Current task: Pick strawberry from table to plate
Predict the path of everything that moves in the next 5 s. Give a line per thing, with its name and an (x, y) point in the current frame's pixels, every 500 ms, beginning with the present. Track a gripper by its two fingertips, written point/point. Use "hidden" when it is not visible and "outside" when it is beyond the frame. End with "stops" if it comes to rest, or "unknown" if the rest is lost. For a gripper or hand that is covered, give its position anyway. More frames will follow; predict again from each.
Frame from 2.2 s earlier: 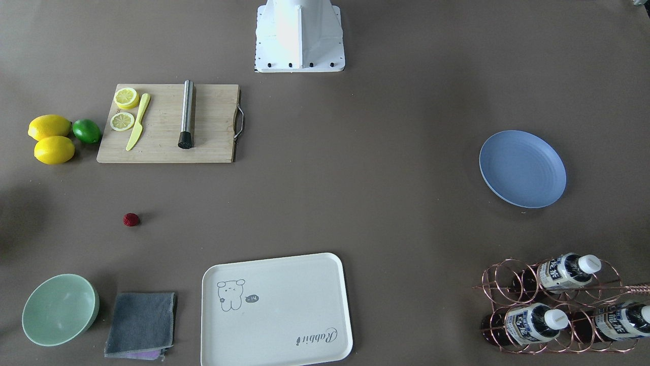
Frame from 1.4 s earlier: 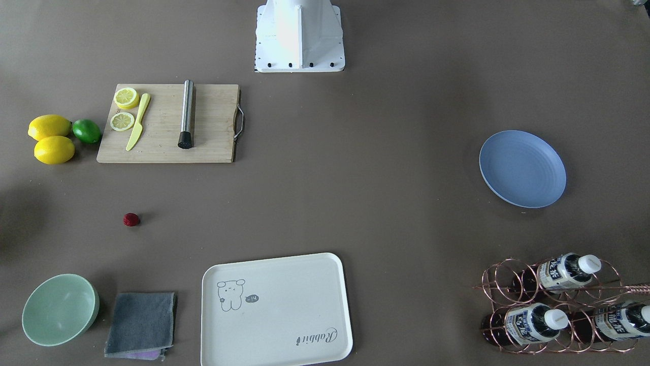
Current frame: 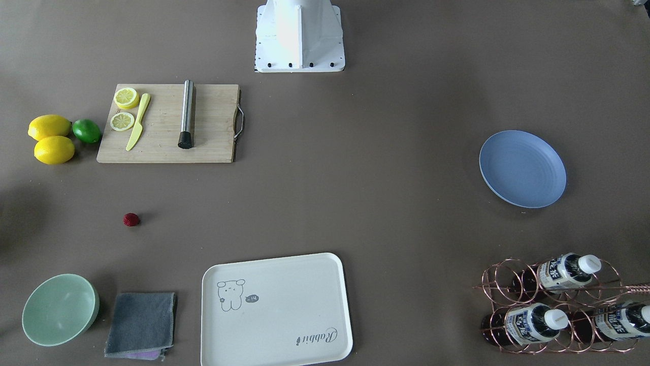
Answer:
robot's left gripper: outside outside outside outside/(640, 120) (629, 152)/(597, 147) (595, 159)/(567, 155) (586, 167)/(558, 163) (578, 169)/(553, 166) (574, 169)/(553, 167) (571, 169)/(555, 168) (563, 169)/(561, 169)

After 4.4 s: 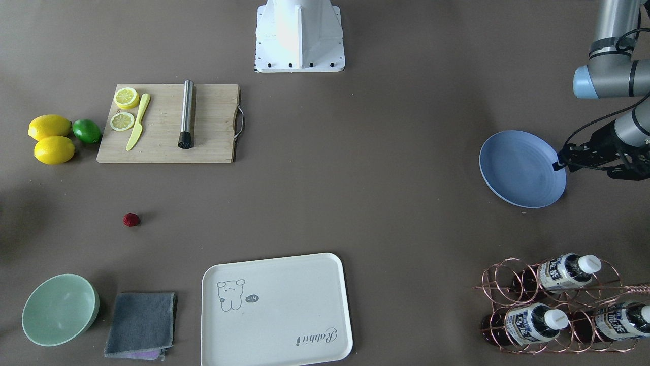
blue plate: (522, 169) (515, 167) (507, 166) (459, 165) (372, 165) (316, 164) (310, 167) (305, 170) stops
robot's left gripper: (571, 169)/(554, 168) (563, 169)/(560, 169) (557, 169)/(556, 169) (522, 165)/(522, 164) (417, 163)/(416, 163) (362, 160)/(361, 160) (350, 161)/(348, 161) (359, 161)/(343, 160) (392, 160)/(368, 160) (450, 153)/(426, 152) (489, 146)/(464, 143)
robot's right gripper: outside outside outside outside outside outside outside outside (64, 160)/(21, 177) (139, 208)/(100, 220) (157, 218)/(121, 228)

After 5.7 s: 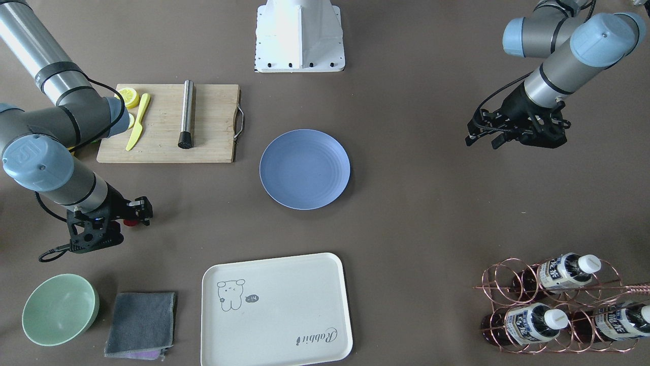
red strawberry: (131, 220) (168, 206) (204, 192) hidden hidden hidden hidden (305, 162) stops
robot's left gripper: (492, 146)/(467, 143) (491, 146)/(467, 143) (499, 146)/(475, 143) (553, 141)/(528, 136) (585, 133)/(560, 127) (591, 132)/(566, 126) (591, 132)/(566, 126) (593, 131)/(568, 125) (612, 128)/(587, 123) (626, 124)/(599, 118) (649, 120)/(621, 115)
robot's right gripper: (149, 222)/(121, 229) (145, 225)/(133, 228) (187, 210)/(174, 213) (273, 172)/(261, 173) (303, 174)/(293, 175) (311, 170)/(302, 171) (315, 171)/(295, 173) (311, 161)/(275, 164) (206, 157)/(164, 163) (44, 153)/outside outside

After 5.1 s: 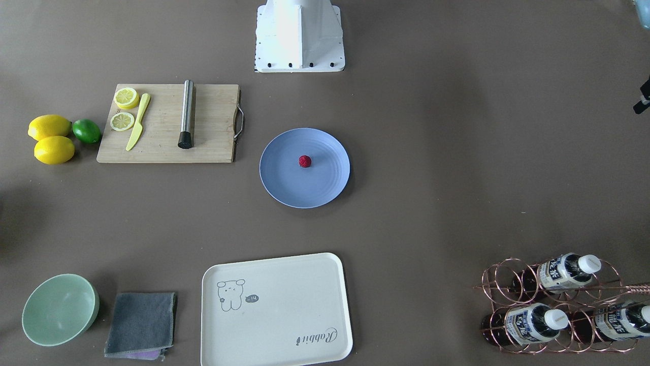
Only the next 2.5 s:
robot's left gripper: outside/(637, 112) outside outside outside outside outside

